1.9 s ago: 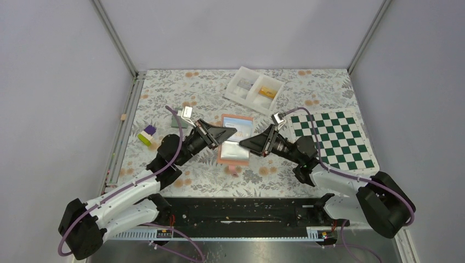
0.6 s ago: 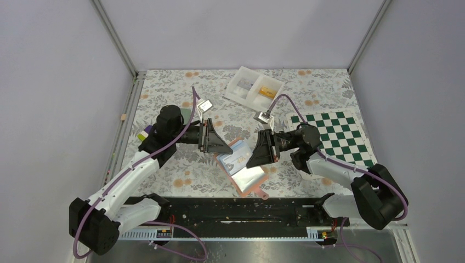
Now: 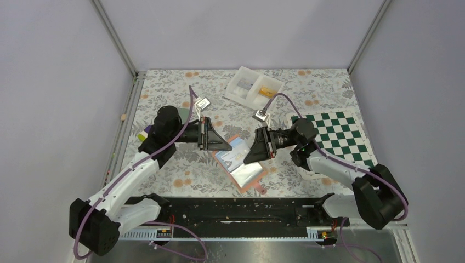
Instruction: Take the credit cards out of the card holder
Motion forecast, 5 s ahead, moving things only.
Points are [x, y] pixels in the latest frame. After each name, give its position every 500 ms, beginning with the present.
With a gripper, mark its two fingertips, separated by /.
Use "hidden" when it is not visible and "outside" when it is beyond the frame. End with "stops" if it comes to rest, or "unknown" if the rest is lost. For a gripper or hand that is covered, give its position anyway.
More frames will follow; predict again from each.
pink card holder: [239, 163] [238, 153] [236, 139] [235, 136] [235, 136] [235, 136] [235, 135] [235, 136] [236, 136] [236, 138] [227, 139]
silver credit card: [234, 156] [232, 148] [230, 136] [229, 134] [229, 134] [230, 134] [230, 133] [230, 133] [231, 134] [236, 138] [244, 137]
robot's left gripper: [232, 147]/[232, 147] [228, 141]/[228, 141] [222, 130]/[223, 130] [221, 127]/[221, 127] [221, 129]/[221, 128] [221, 128]/[221, 128] [222, 128]/[222, 128] [221, 129]/[221, 128] [222, 129]/[222, 129] [222, 131]/[222, 131] [214, 129]/[214, 129]
robot's right gripper: [243, 161]/[243, 161] [251, 143]/[253, 141] [250, 138]/[251, 138] [244, 136]/[244, 136] [242, 135]/[242, 135] [241, 134]/[241, 134] [239, 133]/[239, 133] [238, 132]/[238, 132] [238, 133]/[238, 133] [243, 136]/[243, 136] [255, 137]/[255, 137]

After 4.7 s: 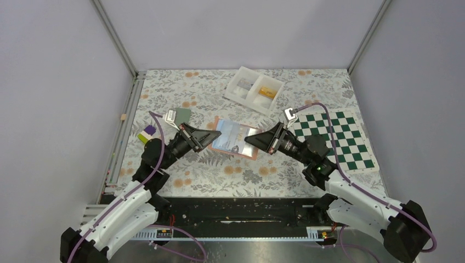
pink card holder: [236, 139] [218, 139] [201, 139] [192, 141] stops
silver credit card: [240, 139] [247, 136] [252, 127] [242, 100] [240, 84] [238, 86] [241, 88] [242, 90] [245, 91] stops
robot's left gripper: [220, 131]/[220, 131] [212, 133]/[212, 133] [188, 134]/[189, 134] [181, 137]/[182, 137] stops
robot's right gripper: [245, 137]/[245, 137] [257, 139]/[257, 139] [258, 131]/[258, 131] [247, 100]/[247, 100] [245, 82]/[245, 82] [242, 84]/[242, 84] [243, 82]/[243, 82] [246, 86]/[246, 86] [252, 91]/[252, 91] [251, 86]/[251, 86] [247, 92]/[247, 92]

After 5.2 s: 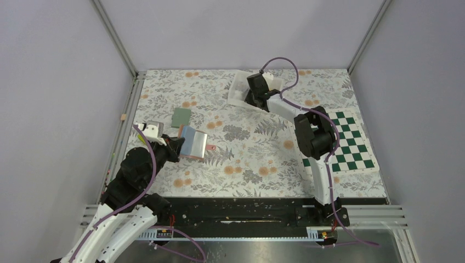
pink card holder: [193, 142] [192, 142] [191, 142] [191, 141] [193, 141] [203, 141] [215, 140] [222, 138] [225, 135] stops
robot's left gripper: [182, 137]/[183, 137] [182, 137]/[183, 137] [181, 137]/[182, 137] [180, 136]/[181, 136] [179, 136]/[180, 136] [188, 138]/[189, 138] [206, 136]/[206, 136] [208, 132]/[209, 132] [210, 128]/[211, 129] stops
robot's right gripper: [250, 100]/[250, 100] [254, 99]/[254, 99] [241, 89]/[254, 83] [245, 93]/[247, 90] [247, 93]/[247, 93] [247, 79]/[252, 76] [243, 126]/[244, 127] [242, 136]/[241, 136] [230, 142]/[231, 142] [227, 140]/[227, 140] [227, 138]/[227, 139]

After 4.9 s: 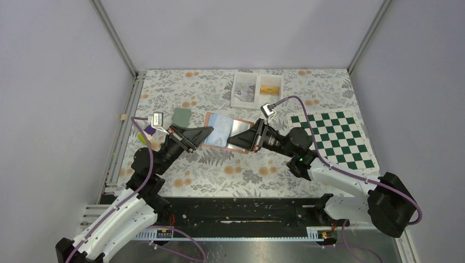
pink card holder: [228, 133] [231, 140] [234, 147] [237, 153] [241, 154] [242, 160] stops
robot's left gripper: [213, 127]/[213, 127] [214, 129]/[214, 129] [221, 137]/[221, 137] [224, 143]/[224, 143] [228, 140]/[229, 142] [230, 150]/[230, 152] stops
robot's right gripper: [227, 139]/[227, 139] [231, 139]/[231, 140] [240, 140]/[247, 130] [238, 148]/[245, 136] [238, 146]/[238, 146] [240, 152]/[240, 152] stops

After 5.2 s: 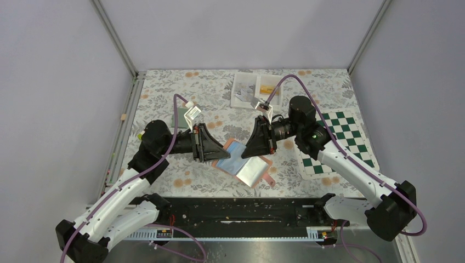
pink card holder: [242, 162] [243, 164] [243, 164] [243, 164] [240, 163] [236, 161] [232, 158] [230, 156] [226, 152] stops
robot's left gripper: [231, 152]/[231, 154] [231, 151]/[231, 153] [231, 152]/[231, 154] [230, 153]/[230, 153] [230, 152]/[230, 153] [226, 150]/[227, 150] [224, 149]/[225, 149] [221, 147]/[222, 147] [218, 144]/[218, 145] stops
robot's right gripper: [241, 155]/[241, 155] [242, 156]/[242, 156] [242, 156]/[242, 156] [241, 156]/[241, 156] [242, 156]/[241, 155] [237, 142]/[241, 134] [232, 143]/[236, 141] [241, 150]/[246, 146] [231, 138]/[237, 134] [223, 138]/[229, 133] [223, 141]/[227, 135]

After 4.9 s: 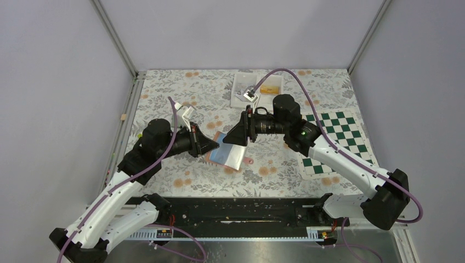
pink card holder: [226, 151] [226, 151] [226, 151] [226, 151] [225, 150] [225, 145] [225, 138] [227, 137] [229, 135] [228, 133] [226, 131]
silver credit card with gold lettering: hidden hidden hidden [227, 150] [225, 149] [223, 144] [223, 138] [224, 136] [224, 135] [228, 134] [236, 132]
robot's left gripper: [218, 143]/[219, 144] [219, 143]/[219, 143] [219, 144]/[219, 144] [218, 143]/[219, 143] [217, 143]/[218, 143] [214, 139]/[215, 140] [212, 133]/[213, 133] [214, 132]/[214, 132] [214, 131]/[214, 131] [213, 129]/[213, 129] [210, 128]/[210, 128]
robot's right gripper: [223, 140]/[227, 135] [224, 140]/[229, 133] [224, 140]/[229, 133] [226, 145]/[229, 140] [237, 146]/[243, 142] [232, 148]/[236, 144] [231, 143]/[235, 140] [228, 142]/[230, 140] [230, 138]/[230, 138] [238, 136]/[238, 136] [243, 136]/[243, 136]

